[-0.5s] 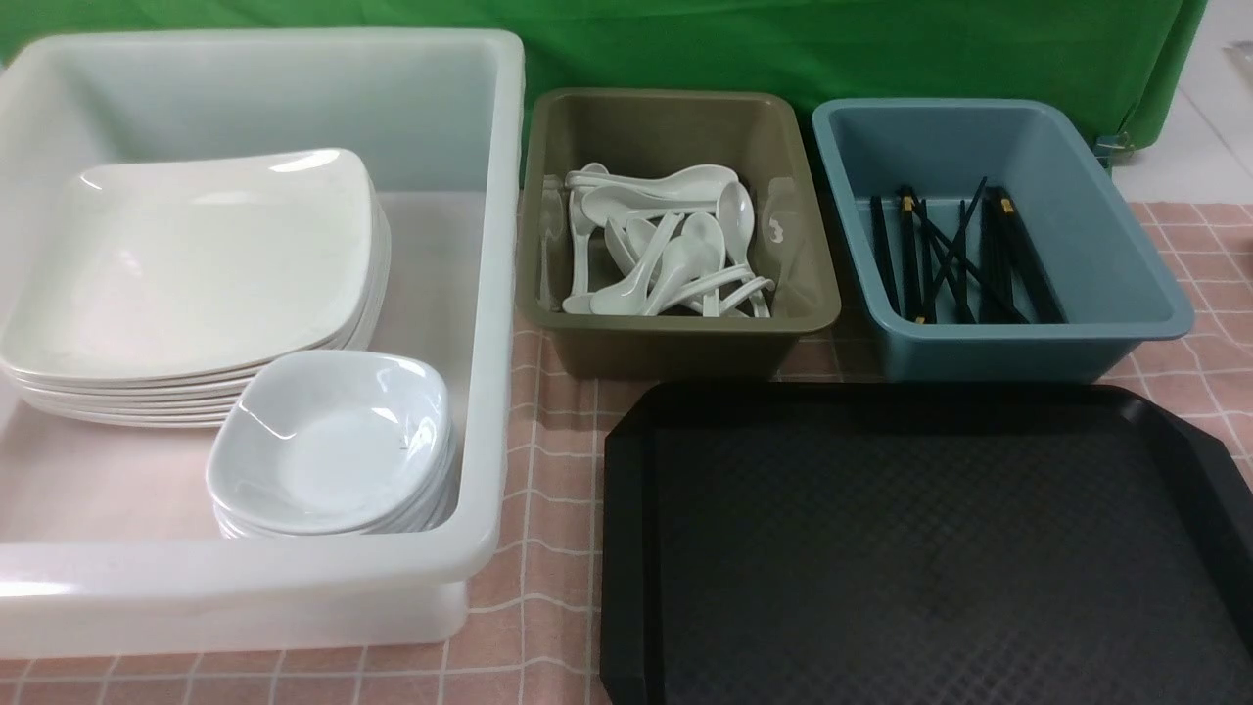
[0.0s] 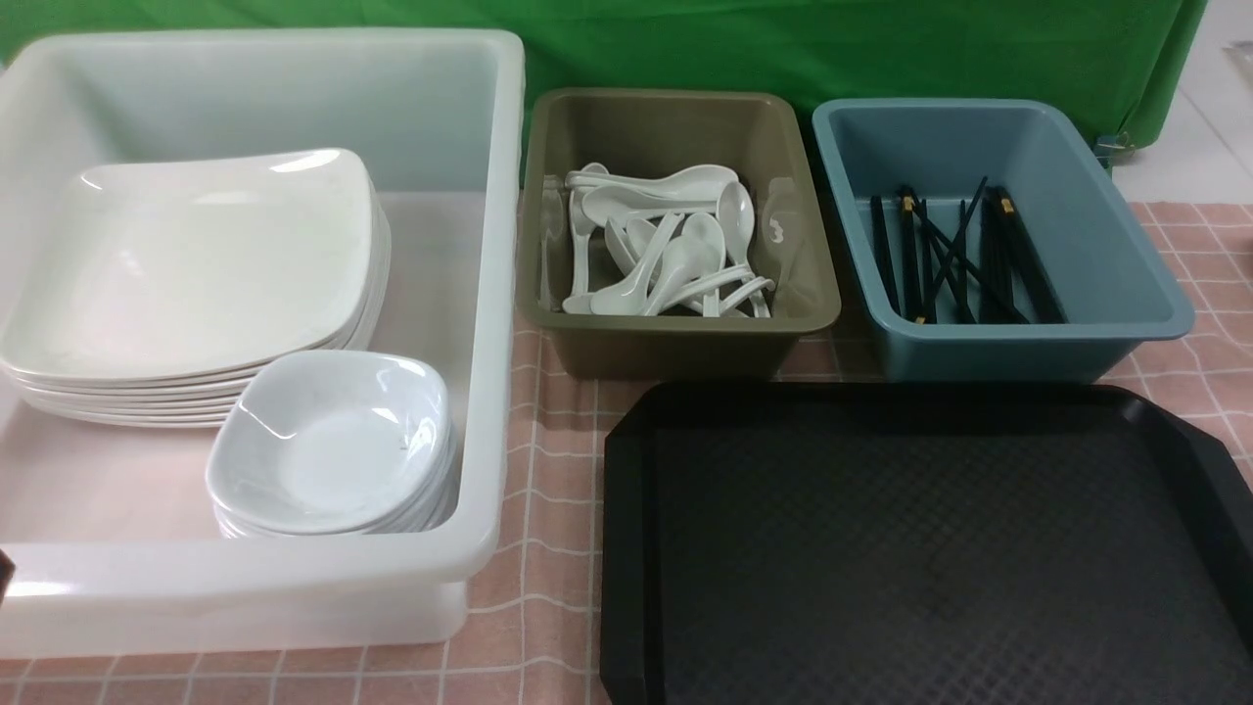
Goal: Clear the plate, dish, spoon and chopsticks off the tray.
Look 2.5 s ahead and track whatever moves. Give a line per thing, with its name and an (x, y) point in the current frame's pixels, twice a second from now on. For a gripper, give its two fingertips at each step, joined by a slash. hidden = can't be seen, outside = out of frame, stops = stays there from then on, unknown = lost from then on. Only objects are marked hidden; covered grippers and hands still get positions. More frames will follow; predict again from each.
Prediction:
robot's left gripper: outside (23, 622)/(24, 622) stops

